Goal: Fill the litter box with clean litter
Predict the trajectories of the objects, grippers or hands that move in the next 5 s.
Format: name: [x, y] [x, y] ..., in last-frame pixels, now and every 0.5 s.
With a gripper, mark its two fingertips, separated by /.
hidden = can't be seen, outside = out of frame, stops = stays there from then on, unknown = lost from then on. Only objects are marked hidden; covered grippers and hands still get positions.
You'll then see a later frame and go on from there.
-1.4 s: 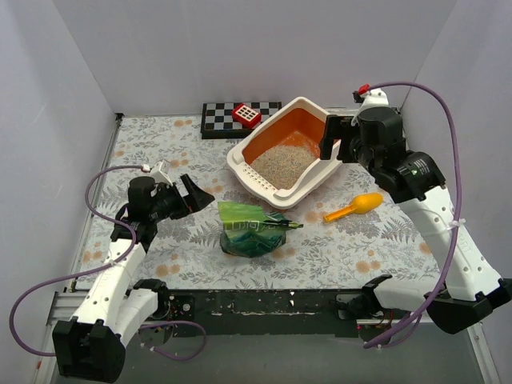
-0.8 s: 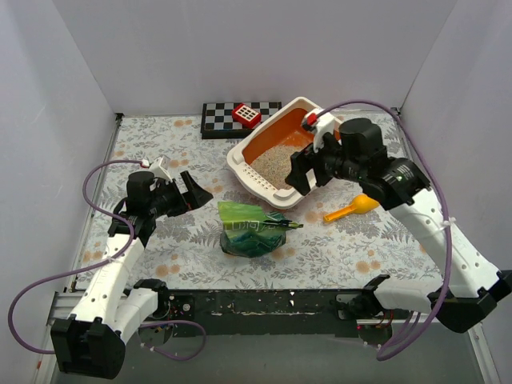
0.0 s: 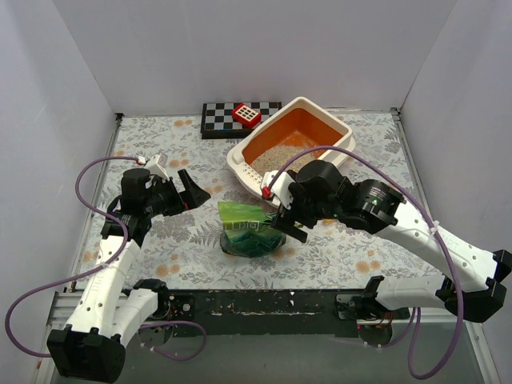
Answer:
black bag clip: [283, 224] hidden hidden hidden [332, 206] [327, 251] [326, 256] stops
robot's left gripper: [187, 202]/[209, 194] [189, 203]/[211, 196] [190, 202]/[212, 195] [192, 203]/[213, 196] [195, 206]/[216, 198] [201, 208]/[220, 197] [212, 215]/[227, 202] [225, 208]/[236, 193] [232, 202]/[241, 190] [237, 206]/[243, 199] [238, 200]/[239, 200]
robot's right gripper: [283, 229]/[291, 199] [284, 237]/[289, 209] [282, 222]/[282, 218] [296, 205]/[296, 205] [338, 205]/[338, 205] [328, 250]/[332, 251] [318, 243]/[338, 247] [320, 243]/[340, 245] [320, 244]/[339, 244] [317, 246]/[337, 246] [317, 241]/[336, 241]

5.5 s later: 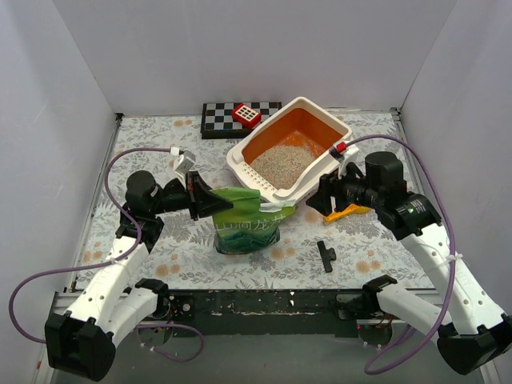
green litter bag: [248, 221] [250, 229] [249, 231] [249, 232] [248, 223] stops
robot's left gripper: [233, 202]/[233, 203] [234, 218]/[234, 219] [235, 221]/[235, 223] [235, 222]/[235, 224] [234, 207]/[235, 208] [230, 199]/[231, 201] [229, 207]/[230, 208] stops
robot's right gripper: [306, 200]/[320, 190] [276, 207]/[281, 185] [270, 214]/[272, 190] [267, 225]/[266, 205] [257, 200]/[257, 200] [262, 200]/[262, 200] [265, 197]/[267, 196] [295, 177]/[295, 177] [271, 204]/[271, 204] [271, 214]/[271, 214] [269, 207]/[269, 207]

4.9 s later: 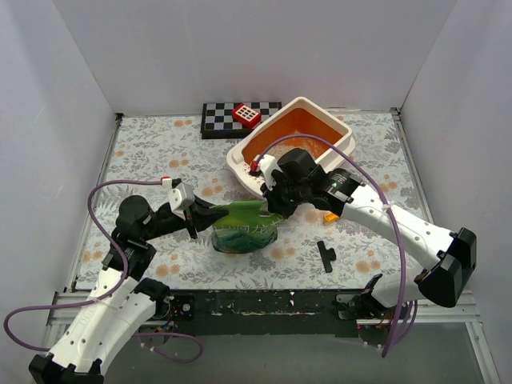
robot's left gripper: [228, 210]/[229, 211] [228, 210]/[229, 212] [228, 212]/[229, 214] [229, 213]/[230, 216] [230, 208]/[236, 227] [230, 204]/[236, 226] [232, 211]/[234, 218] [231, 212]/[232, 214] stops
robot's right gripper: [269, 209]/[269, 209] [264, 205]/[264, 205] [256, 214]/[256, 214] [263, 229]/[264, 217] [265, 229]/[268, 212] [281, 218]/[286, 197] [281, 227]/[282, 208] [274, 225]/[273, 208] [272, 228]/[271, 214] [270, 219]/[270, 219] [275, 231]/[275, 231]

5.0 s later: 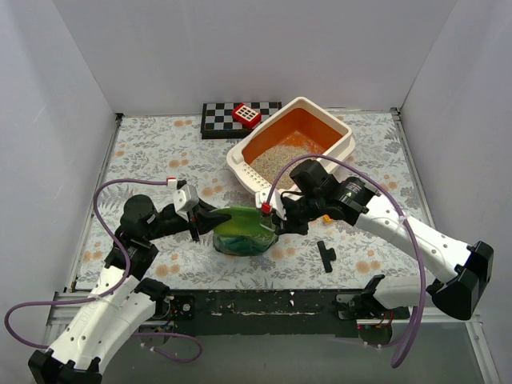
robot's left gripper: [230, 213]/[231, 215] [230, 214]/[230, 216] [229, 214]/[230, 216] [229, 214]/[230, 216] [229, 214]/[230, 216] [229, 213]/[231, 219] [233, 203]/[238, 223] [235, 205]/[239, 232] [220, 181]/[234, 210] [208, 183]/[232, 190] [210, 186]/[232, 193]
robot's right gripper: [276, 233]/[276, 233] [284, 241]/[283, 230] [273, 218]/[273, 218] [271, 222]/[271, 222] [267, 220]/[267, 220] [265, 233]/[264, 220] [271, 246]/[269, 225] [277, 241]/[277, 216] [303, 202]/[327, 184] [334, 207]/[358, 217] [336, 206]/[353, 221]

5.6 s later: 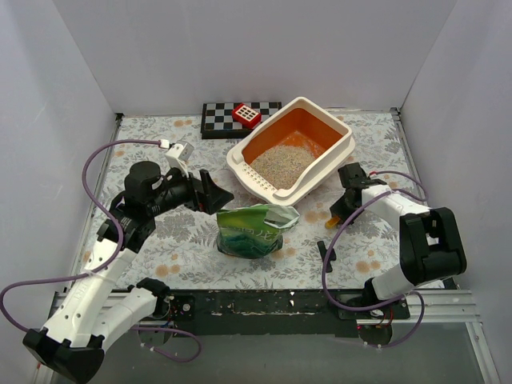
yellow plastic scoop: [353, 207] [364, 198] [355, 127] [295, 181] [290, 198] [281, 209] [269, 214] [263, 218] [262, 220] [273, 204] [270, 170]
robot's left gripper: [211, 187]/[233, 194] [210, 187]/[232, 195] [210, 155]/[234, 167] [234, 147]/[247, 175] [244, 156]/[245, 196] [247, 154]/[246, 195] [249, 154]/[245, 197] [251, 164]/[245, 197] [247, 186]/[246, 190] [247, 179]/[246, 183] [241, 152]/[242, 155]
robot's right gripper: [335, 217]/[341, 222] [351, 210]/[353, 212] [341, 159]/[345, 160] [301, 213]/[301, 213] [305, 236]/[304, 235] [294, 242]/[293, 241] [284, 246]/[283, 245] [278, 247]/[277, 246] [278, 251]/[277, 250] [278, 230]/[278, 221] [294, 168]/[317, 154]

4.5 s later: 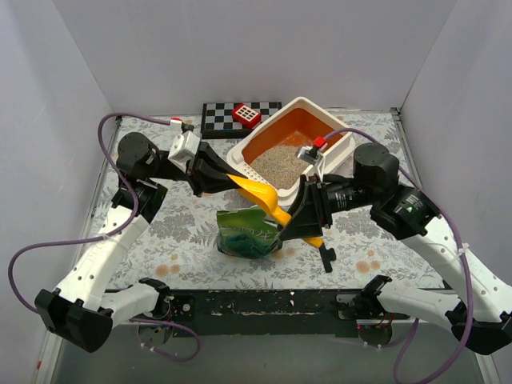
yellow plastic scoop: [273, 207] [273, 171] [244, 155] [242, 156] [239, 155] [239, 155] [239, 156] [239, 158] [259, 150] [298, 172] [311, 194]
robot's left gripper: [248, 179]/[247, 183] [243, 154]/[244, 157] [214, 152]/[215, 152] [214, 159]/[215, 158] [211, 156]/[212, 155] [211, 156]/[212, 156] [212, 157]/[212, 157] [212, 158]/[212, 157] [212, 165]/[214, 167] [233, 191]/[234, 211] [235, 196]/[242, 219]
robot's right gripper: [278, 235]/[276, 227] [294, 171]/[316, 157] [281, 160]/[299, 149] [263, 153]/[276, 145] [257, 158]/[265, 152] [257, 159]/[263, 155] [257, 159]/[262, 155] [258, 159]/[260, 157] [271, 156]/[274, 154] [316, 169]/[321, 166] [325, 199]/[330, 197]

